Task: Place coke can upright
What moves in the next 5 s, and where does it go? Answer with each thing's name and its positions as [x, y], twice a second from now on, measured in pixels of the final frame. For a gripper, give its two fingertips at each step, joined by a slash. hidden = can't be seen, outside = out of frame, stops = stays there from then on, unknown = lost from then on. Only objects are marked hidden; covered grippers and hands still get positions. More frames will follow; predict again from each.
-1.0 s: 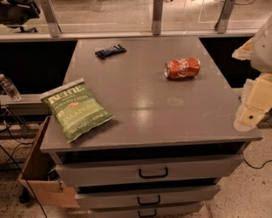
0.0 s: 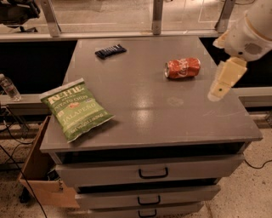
red coke can: [182, 69] [182, 69] [182, 69] [182, 69] [182, 69] [182, 69] [184, 65] [190, 59] [196, 54] [200, 53] [202, 57]
robot gripper: [213, 98]/[215, 43] [194, 87]/[198, 41] [181, 81]/[186, 40] [173, 82]/[177, 46] [171, 83]/[174, 53] [171, 79]/[174, 58] [172, 74]/[175, 55] [177, 66]/[180, 48] [182, 57]/[188, 40] [189, 55]/[196, 39] [193, 56]/[200, 43]

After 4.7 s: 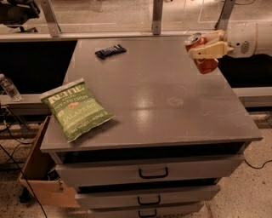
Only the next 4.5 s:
red coke can: [202, 53] [203, 59] [204, 64] [203, 69] [203, 74] [206, 76] [207, 75] [205, 77] stops
robot gripper: [191, 54]/[198, 39] [194, 58]/[201, 45] [197, 62]/[204, 51] [198, 67]/[205, 56] [199, 71]/[206, 61] [201, 74]/[209, 64] [202, 77]/[210, 67] [220, 89]/[223, 66] [247, 91]/[249, 64] [268, 89]/[270, 63]

